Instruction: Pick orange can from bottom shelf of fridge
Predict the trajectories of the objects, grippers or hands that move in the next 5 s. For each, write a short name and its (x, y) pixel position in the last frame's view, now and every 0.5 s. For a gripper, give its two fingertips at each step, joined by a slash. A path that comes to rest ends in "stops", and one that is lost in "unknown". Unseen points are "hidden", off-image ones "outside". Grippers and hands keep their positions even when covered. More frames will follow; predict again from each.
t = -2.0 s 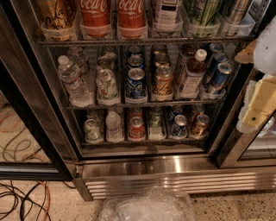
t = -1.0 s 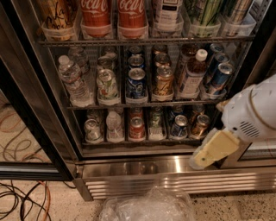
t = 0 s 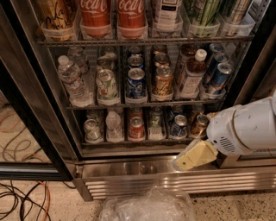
robot gripper: (175, 166)/(207, 116) (169, 165)/(208, 125) (168, 162)/(210, 133) (167, 156)/(213, 136) (167, 149)/(214, 131) (165, 147)/(213, 131) (164, 147)/(212, 134) (164, 144)/(211, 137) (164, 139)/(209, 139) (167, 141)/(204, 142) (171, 142)/(199, 144)

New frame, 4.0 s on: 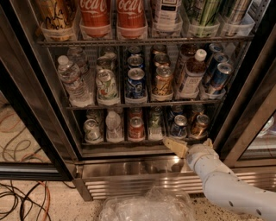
robot gripper: (164, 139)/(209, 139) (167, 141)/(204, 142) (171, 142)/(199, 144) (174, 142)/(196, 145) (176, 139)/(200, 142) (179, 137)/(202, 139) (181, 136)/(205, 137) (184, 134)/(208, 136) (185, 132)/(210, 133) (187, 129)/(211, 131) (188, 127)/(211, 129)

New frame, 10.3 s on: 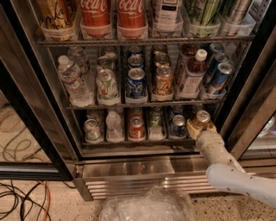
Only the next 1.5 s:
orange can: (201, 120) (201, 125) (204, 133) (209, 140)
robot gripper: (188, 120)/(211, 122) (188, 125)/(212, 127) (191, 135)/(216, 134) (194, 141)/(220, 143)

